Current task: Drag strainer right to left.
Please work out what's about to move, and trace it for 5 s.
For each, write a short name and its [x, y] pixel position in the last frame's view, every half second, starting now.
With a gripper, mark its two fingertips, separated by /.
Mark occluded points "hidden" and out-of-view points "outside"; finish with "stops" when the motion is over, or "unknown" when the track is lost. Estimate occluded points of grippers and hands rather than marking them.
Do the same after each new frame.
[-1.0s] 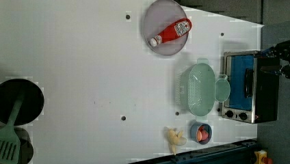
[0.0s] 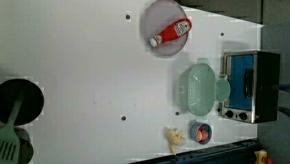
green oval strainer: [197, 89] [197, 89] [197, 89] [193, 88] [190, 87] [183, 86] [168, 89] [156, 90] [145, 90] [133, 90] [124, 89]
black robot gripper: [273, 87]/[276, 108] [233, 81]/[237, 101] [193, 75]/[197, 93] [186, 78]/[187, 97] [181, 77]/[183, 96] [173, 77]/[175, 97] [156, 79]/[157, 101] [143, 78]/[144, 100] [131, 76]/[132, 99] [117, 75]/[118, 98] [106, 77]/[107, 101]

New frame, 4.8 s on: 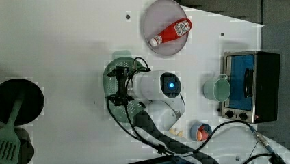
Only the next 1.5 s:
black robot gripper: [107, 75]/[108, 98] [105, 80]/[107, 104] [127, 80]/[135, 104] [193, 67]/[203, 94]

